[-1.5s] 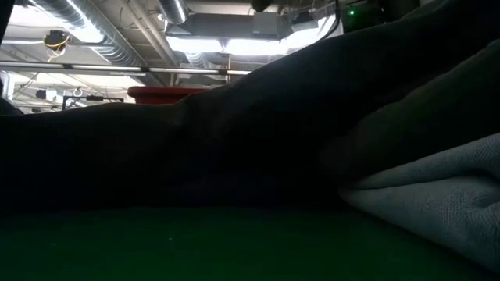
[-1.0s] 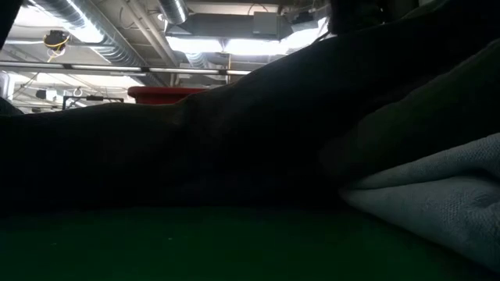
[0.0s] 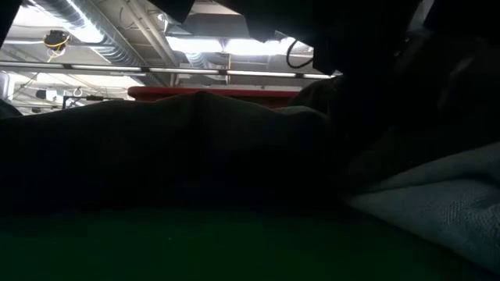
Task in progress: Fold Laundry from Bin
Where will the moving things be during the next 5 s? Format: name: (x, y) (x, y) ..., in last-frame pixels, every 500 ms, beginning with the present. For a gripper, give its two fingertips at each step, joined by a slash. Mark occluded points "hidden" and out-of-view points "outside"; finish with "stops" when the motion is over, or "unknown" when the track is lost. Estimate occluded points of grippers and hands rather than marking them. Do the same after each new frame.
black robot gripper: (355, 140)/(379, 137) (352, 144)/(376, 140) (349, 147)/(372, 143) (348, 148)/(371, 144) (348, 148)/(371, 144) (348, 148)/(371, 144) (345, 150)/(367, 147) (345, 150)/(367, 147) (346, 150)/(365, 147) (347, 150)/(361, 148) (348, 150)/(359, 148)

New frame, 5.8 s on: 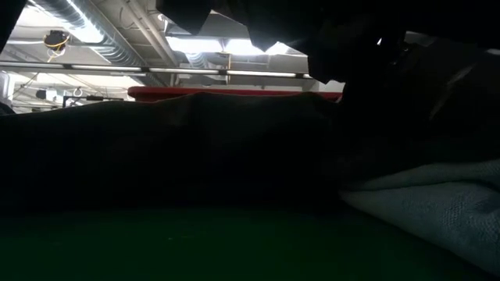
dark garment: (246, 146) (246, 146) (246, 145) (246, 143) (246, 143) (246, 142) (246, 139) (246, 128) (246, 117) stops
black robot gripper: (355, 148)/(367, 147) (353, 141)/(369, 139) (339, 94)/(366, 82) (317, 42)/(352, 14) (290, 51)/(376, 27) (279, 54)/(360, 42) (260, 45)/(327, 37) (204, 25)/(238, 19) (135, 29)/(145, 27) (78, 59)/(89, 57) (77, 74)/(87, 74)

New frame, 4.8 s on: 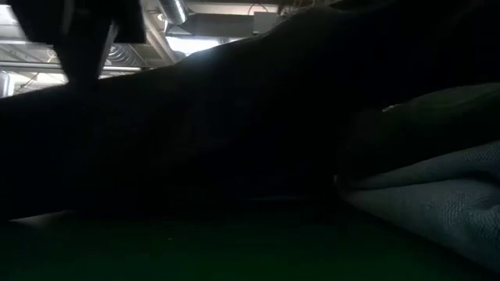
black robot gripper: (78, 91)/(90, 91) (75, 49)/(83, 49) (70, 59)/(77, 59) (8, 109)/(105, 75) (8, 117)/(98, 82) (7, 120)/(94, 85) (5, 126)/(80, 102) (4, 129)/(70, 111) (7, 129)/(65, 114) (17, 129)/(54, 120) (26, 135)/(41, 132)

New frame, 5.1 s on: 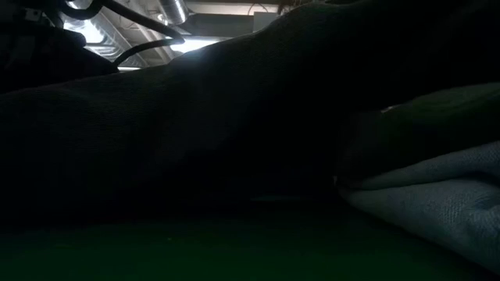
dark garment: (245, 116) (243, 113) (252, 109) (265, 90) (263, 112) (262, 119) stops
black robot gripper: (27, 137)/(39, 134) (32, 121)/(43, 120) (56, 102)/(67, 101) (90, 96)/(100, 96) (100, 119)/(110, 116) (43, 108)/(91, 85) (3, 103)/(61, 75) (0, 112)/(33, 95) (0, 116)/(9, 107) (0, 126)/(21, 111) (0, 133)/(35, 113)

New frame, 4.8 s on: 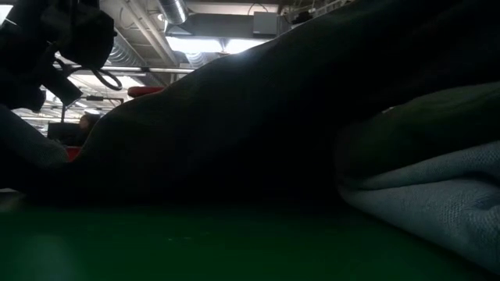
black robot gripper: (0, 133)/(35, 113) (0, 133)/(35, 113) (0, 137)/(43, 121) (0, 134)/(29, 121) (0, 121)/(6, 115) (61, 78)/(66, 76) (72, 64)/(80, 62) (6, 121)/(22, 113) (4, 137)/(17, 133) (37, 126)/(50, 123) (70, 116)/(82, 113)

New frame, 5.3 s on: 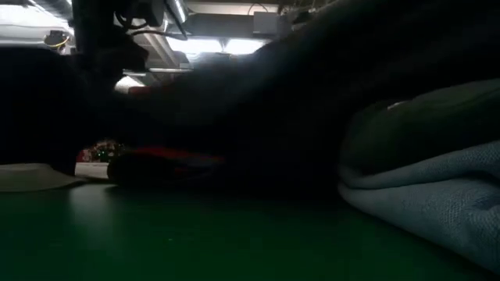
dark garment: (258, 111) (264, 115) (271, 119) (274, 121) (275, 123) (275, 123) (272, 116) (260, 89) (252, 71) (250, 66) (246, 78)
black robot gripper: (90, 109)/(102, 108) (122, 86)/(149, 86) (154, 63)/(197, 63) (162, 97)/(183, 102) (120, 168)/(149, 160) (118, 168)/(135, 165) (123, 133)/(135, 131) (127, 55)/(139, 54) outside outside outside

